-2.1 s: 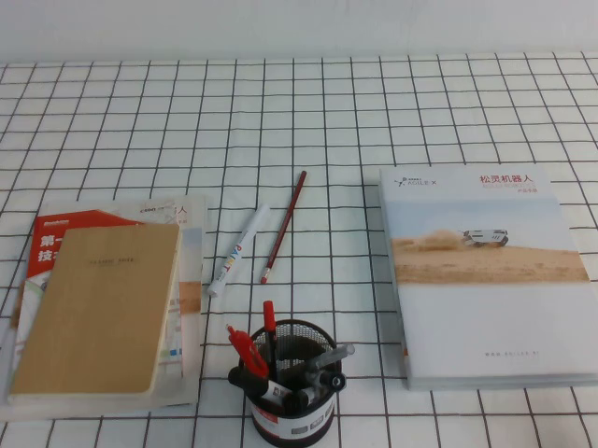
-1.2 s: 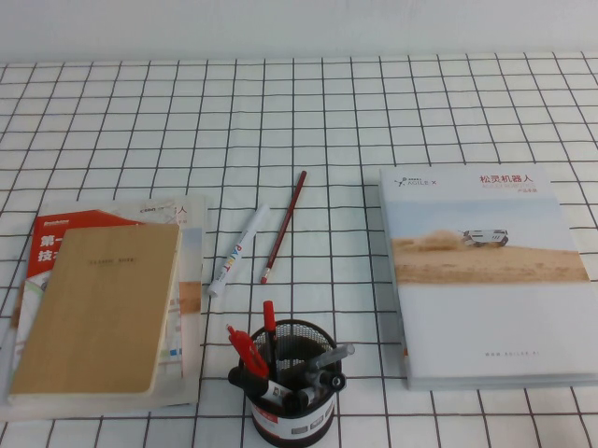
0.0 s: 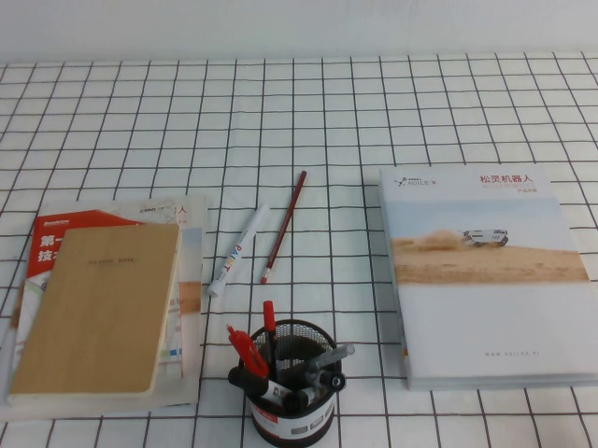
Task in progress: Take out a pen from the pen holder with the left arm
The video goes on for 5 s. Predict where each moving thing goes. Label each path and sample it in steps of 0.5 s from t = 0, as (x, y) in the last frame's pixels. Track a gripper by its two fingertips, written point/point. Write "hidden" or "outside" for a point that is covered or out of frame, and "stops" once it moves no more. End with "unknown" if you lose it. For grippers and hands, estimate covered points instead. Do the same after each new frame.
black robot gripper: outside outside outside (50, 302)/(56, 305) (177, 279)/(183, 282) (240, 293)/(254, 297) (240, 296)/(281, 305) (247, 302)/(290, 309) (251, 300)/(294, 306) (256, 302)/(285, 307) (258, 310)/(273, 312)

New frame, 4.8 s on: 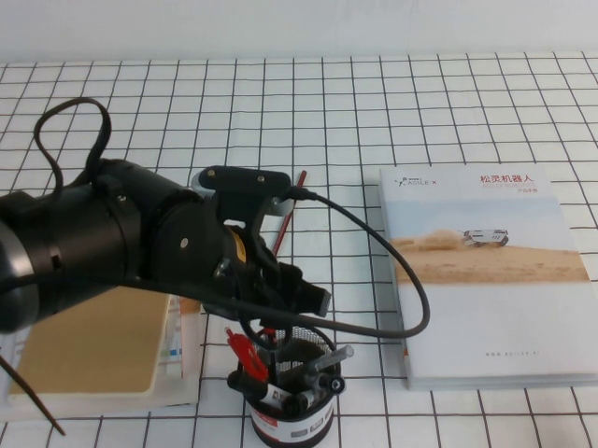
red and black marker pen: (271, 354) (266, 360) (263, 360) (260, 356) (256, 342) (258, 346) stops
black mesh pen holder: (290, 385) (288, 393) (288, 393) (287, 389) (277, 386) stops
black robot gripper: (261, 307)/(278, 310) (255, 314)/(267, 316) (251, 315)/(263, 317) (247, 312)/(258, 315) (249, 282)/(258, 285) (247, 266)/(254, 269) (220, 252)/(244, 259) (193, 292)/(233, 301) (210, 297)/(256, 305) (228, 301)/(276, 307) (246, 300)/(263, 302)

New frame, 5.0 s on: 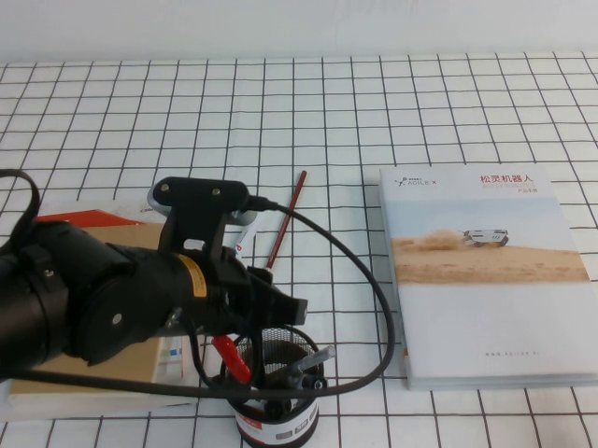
red and black marker pen: (258, 346) (257, 344) (251, 320) (238, 259) (208, 228) (225, 234) (245, 247) (252, 251) stops
black robot gripper: (246, 300)/(263, 302) (248, 298)/(259, 301) (241, 271)/(252, 273) (226, 202)/(238, 205) (211, 172)/(223, 175) (234, 182)/(246, 186) (259, 199)/(272, 204) (269, 199)/(289, 206) (236, 153)/(257, 161) (121, 210)/(156, 219) (42, 261)/(86, 271)

